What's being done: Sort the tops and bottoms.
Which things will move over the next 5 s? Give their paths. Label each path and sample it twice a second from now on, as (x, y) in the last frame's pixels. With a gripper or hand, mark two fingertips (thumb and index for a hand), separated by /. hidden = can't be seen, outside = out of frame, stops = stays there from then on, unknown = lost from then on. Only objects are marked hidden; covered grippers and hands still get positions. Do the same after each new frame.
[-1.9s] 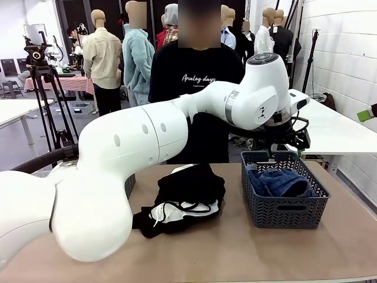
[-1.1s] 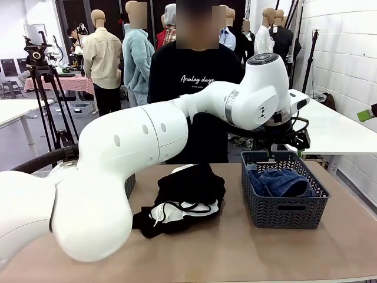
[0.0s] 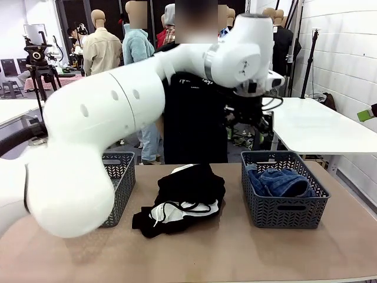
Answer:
robot's left gripper: (260, 141)/(232, 136) (239, 130)/(212, 125) (243, 132)/(216, 127) (206, 109)/(179, 105) (164, 113)/(138, 106) (148, 126)/(120, 120) (148, 124)/(122, 119) (100, 131)/(76, 127) (92, 124)/(71, 122) (88, 130)/(67, 126) (88, 128)/(68, 125)
robot's right gripper: outside/(361, 117) outside/(361, 117) outside/(361, 117) outside/(361, 117) outside/(361, 117) outside/(361, 117) outside/(361, 117) outside/(361, 117) outside/(361, 117) outside/(359, 116) (271, 97)/(257, 100)

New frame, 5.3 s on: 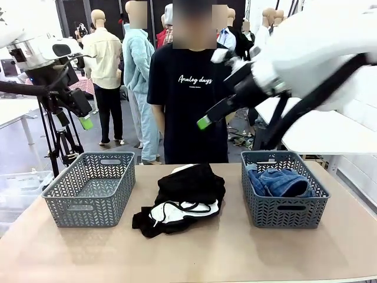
black garment: (191, 184) (191, 184) (191, 184) (191, 184) (191, 184) (191, 184) (191, 184) (191, 184) (191, 185) (190, 186) (197, 175)
robot's right gripper: (217, 117)/(202, 123) (208, 143)/(193, 152) (211, 160)/(196, 169) (211, 159)/(196, 168) (211, 156)/(193, 163) (205, 159)/(184, 163) (207, 166)/(185, 169) (213, 170)/(190, 172) (212, 176)/(188, 178) (208, 180)/(193, 182) (203, 181)/(200, 181)

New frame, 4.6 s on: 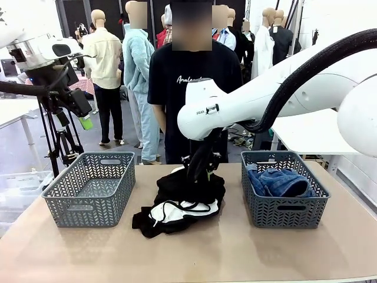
black garment: (190, 186) (199, 172) (207, 158) (215, 150) (221, 146) (217, 117) (207, 103) (211, 103) stops
hand on the right: outside outside outside outside outside outside outside outside (244, 160)/(247, 165) (258, 142)/(262, 147) (272, 114)/(277, 121)
robot's right gripper: (207, 180)/(195, 182) (202, 180)/(200, 181) (207, 135)/(205, 135) (213, 92)/(210, 92) (216, 98)/(214, 98) (212, 52)/(209, 52) (218, 25)/(216, 26) stops

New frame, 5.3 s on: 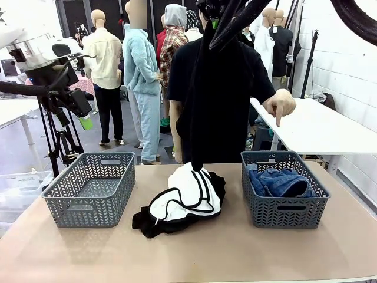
black garment: (212, 103) (212, 103) (215, 97) (250, 86) (294, 87) (293, 100) (279, 128) (262, 154) (270, 160) (277, 163) (281, 165)
hand on the left: (182, 161)/(180, 165) (181, 162)/(179, 167) (181, 163)/(178, 168) (181, 163)/(178, 168) (181, 163)/(178, 168) (181, 162)/(178, 168) (182, 157)/(179, 162) (184, 152)/(182, 157) outside outside outside
hand on the right: (273, 115)/(279, 127) (274, 117)/(280, 129) (274, 117)/(280, 130) (273, 117)/(279, 129) outside (247, 157)/(251, 163) outside outside outside outside outside
robot's right gripper: (219, 26)/(216, 26) (219, 26)/(216, 26) (219, 26)/(216, 26) outside (305, 16)/(302, 17) (305, 29)/(302, 29) (293, 51)/(290, 52) (273, 123)/(270, 122) (308, 144)/(305, 144) (347, 125)/(344, 124) (293, 148)/(290, 147)

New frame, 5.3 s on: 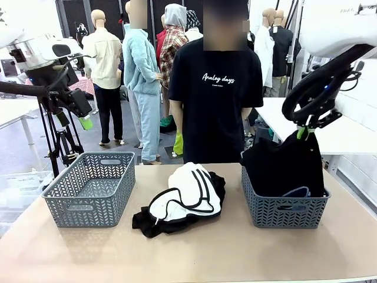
black garment: (284, 167) (281, 173) (280, 179) (281, 181) (281, 181) (282, 180) stops
robot's right gripper: (303, 139)/(300, 139) (294, 147)/(292, 146) (269, 171)/(267, 170) (272, 188)/(270, 188) (271, 188)/(268, 188) (286, 172)/(268, 170) (293, 162)/(263, 159) (296, 154)/(264, 152) stops

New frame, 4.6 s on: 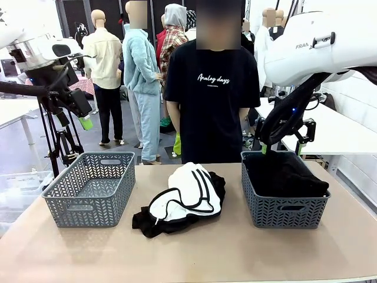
robot's left gripper: (88, 128)/(68, 125) (88, 128)/(68, 125) (88, 128)/(68, 125) (88, 128)/(68, 125) (88, 128)/(68, 125) (88, 128)/(68, 125) (88, 128)/(68, 125) (88, 128)/(68, 125) (88, 128)/(68, 125) (88, 128)/(68, 125) (108, 116)/(88, 110)
robot's right gripper: (296, 155)/(265, 153) (296, 155)/(265, 153) (296, 155)/(265, 153) (296, 155)/(265, 153) (296, 155)/(265, 153) (296, 155)/(265, 153) (296, 155)/(265, 153) (302, 133)/(271, 134) (330, 113)/(303, 112) (313, 118)/(291, 116) (317, 116)/(294, 114)

